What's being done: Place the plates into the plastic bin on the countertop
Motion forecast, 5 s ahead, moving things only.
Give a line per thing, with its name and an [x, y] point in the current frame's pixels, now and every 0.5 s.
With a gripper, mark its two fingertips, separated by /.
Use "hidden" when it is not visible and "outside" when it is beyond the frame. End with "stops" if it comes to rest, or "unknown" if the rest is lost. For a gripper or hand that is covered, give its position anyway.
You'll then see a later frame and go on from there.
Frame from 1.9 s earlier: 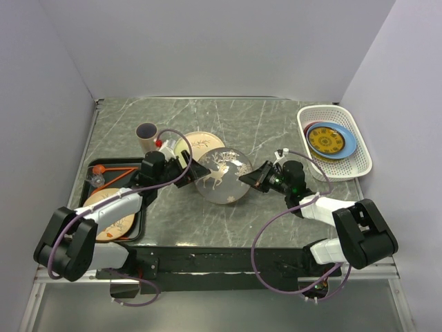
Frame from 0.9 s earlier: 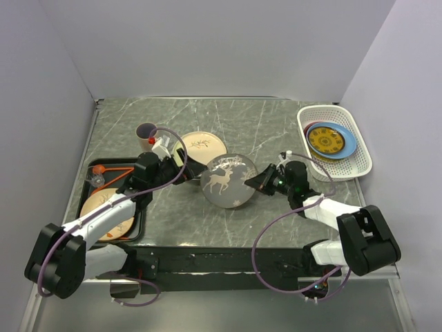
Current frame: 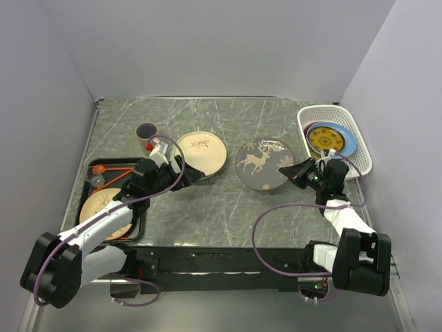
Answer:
gray reindeer plate: [265, 164] [273, 157] [282, 149] [295, 143] [309, 142] [322, 142] [327, 142] [331, 141] [334, 140] [332, 138] [331, 137]
robot's left gripper: [190, 178]/[204, 173] [189, 179]/[203, 174] [192, 179]/[206, 174] [194, 178]/[207, 174] [195, 178]/[208, 173] [197, 179]/[210, 174] [196, 181]/[209, 178] [196, 184]/[211, 180] stops
robot's right gripper: [281, 169]/[281, 169] [289, 159]/[289, 159] [296, 158]/[296, 158] [307, 153]/[307, 153] [319, 153]/[319, 154] [334, 155]/[334, 155] [341, 153]/[341, 153] [338, 158]/[338, 159] [341, 155]/[341, 157] [339, 139]/[338, 156] [343, 135]/[344, 154]

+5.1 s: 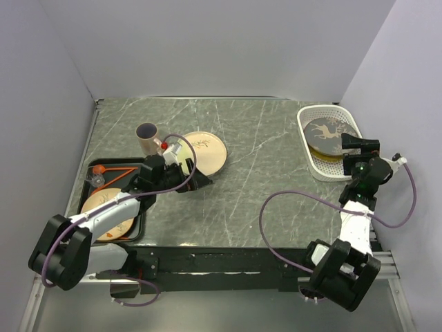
cream and green twig plate: [200, 154] [200, 154] [200, 154] [200, 154] [200, 154] [200, 154] [202, 154] [207, 158] stops
robot's left gripper: [198, 184]/[212, 181] [193, 183]/[208, 180] [180, 183]/[197, 176] [171, 180]/[186, 172] [172, 171]/[183, 164] [176, 166]/[183, 162] [179, 163]/[180, 162] stops
robot's right gripper: [345, 134]/[346, 153] [336, 136]/[338, 154] [303, 138]/[308, 155] [280, 151]/[287, 165] [262, 158]/[271, 172] [253, 157]/[262, 170] [246, 154]/[255, 167] [231, 152]/[240, 163] [224, 156]/[230, 165] [224, 160]/[225, 161] [224, 160]/[225, 161]

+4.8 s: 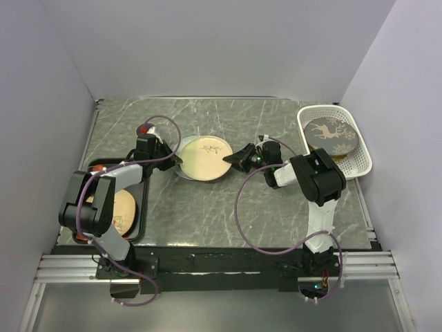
cream and green twig plate: [206, 158] [206, 160] [206, 160] [214, 156] [227, 151] [254, 144] [272, 142] [284, 141] [300, 140] [318, 140] [327, 139]
robot's left gripper: [181, 161]/[182, 161] [173, 164]/[187, 157] [166, 166]/[183, 159] [164, 173]/[181, 165] [166, 175]/[183, 167] [170, 175]/[185, 168] [183, 181]/[199, 175] [192, 182]/[209, 178] [200, 183]/[217, 180] stops
robot's right gripper: [224, 159]/[225, 161] [224, 162]/[225, 163] [224, 161]/[225, 163] [225, 160]/[226, 161] [243, 153]/[244, 154] [279, 145]/[279, 147] [288, 147]/[289, 149] [302, 147]/[302, 149] [313, 147]/[313, 149] [333, 147]/[333, 150] [338, 150]/[337, 153]

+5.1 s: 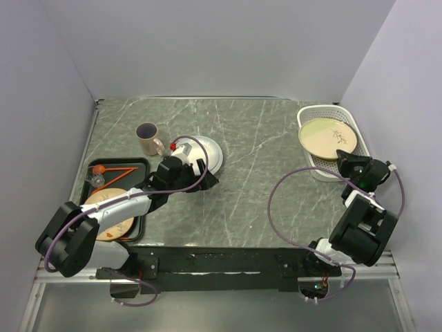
robot's left gripper: [201, 183]/[218, 180] [202, 183]/[219, 181] [203, 185]/[219, 182] [203, 185]/[220, 182] [201, 186]/[218, 182] [192, 181]/[209, 176] [177, 175]/[194, 167] [174, 175]/[190, 167] [176, 177]/[191, 169] [181, 172]/[193, 163] [189, 163]/[191, 161]
robot's right gripper: [339, 150]/[339, 153] [342, 152]/[341, 155] [343, 149]/[341, 158] [345, 148]/[342, 164] [345, 145]/[344, 162] [318, 137]/[323, 152] [281, 148]/[289, 160] [265, 153]/[274, 165] [264, 155]/[273, 166] [261, 158]/[271, 170] [255, 162]/[265, 173]

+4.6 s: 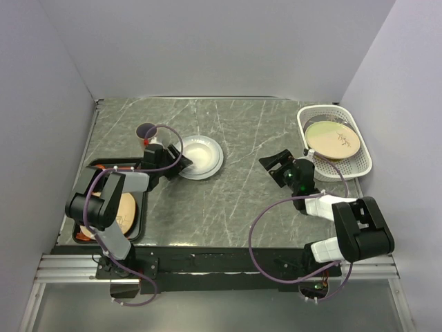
small white fluted plate: [197, 155] [204, 160] [210, 164] [214, 167] stops
large white plate: [198, 158] [205, 162] [212, 167] [216, 170] [216, 170] [216, 170] [216, 171] [215, 173] stops
robot's left gripper: [182, 170]/[192, 162] [189, 164]/[191, 162] [196, 172]/[198, 170] [200, 175]/[202, 173] [200, 175]/[202, 173] [200, 175]/[202, 174] [200, 176]/[202, 174] [199, 178]/[201, 176] [187, 182]/[200, 175] [175, 180]/[192, 173] [173, 179]/[191, 172]
robot's right gripper: [260, 159]/[270, 171] [254, 160]/[263, 171] [238, 154]/[245, 161] [232, 160]/[237, 165] [233, 160]/[239, 166] [233, 165]/[239, 170] [228, 169]/[233, 173] [229, 175]/[229, 175] [229, 176]/[229, 176] [229, 177]/[229, 177] [232, 173]/[232, 173]

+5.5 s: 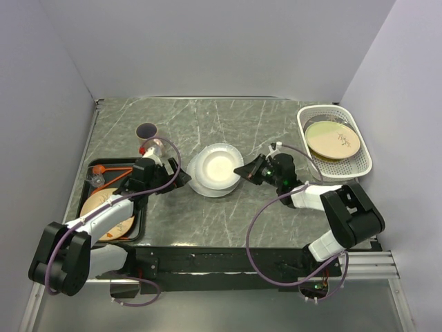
small white fluted plate: [220, 167] [246, 150] [280, 145] [295, 140] [310, 135] [319, 131] [324, 131] [329, 132] stops
robot's left gripper: [172, 184]/[190, 177] [173, 185]/[190, 178] [176, 186]/[193, 179] [176, 187]/[193, 181] [176, 188]/[193, 182] [179, 190]/[195, 184] [178, 191]/[195, 185] [179, 193]/[196, 187] stops
robot's right gripper: [236, 170]/[236, 170] [262, 157]/[262, 157] [294, 154]/[294, 154] [313, 151]/[313, 151] [324, 145]/[324, 145] [330, 144]/[330, 144] [331, 143]/[331, 143] [339, 146]/[339, 146] [340, 141]/[341, 151] [341, 143]/[341, 158] [346, 135]/[347, 151]

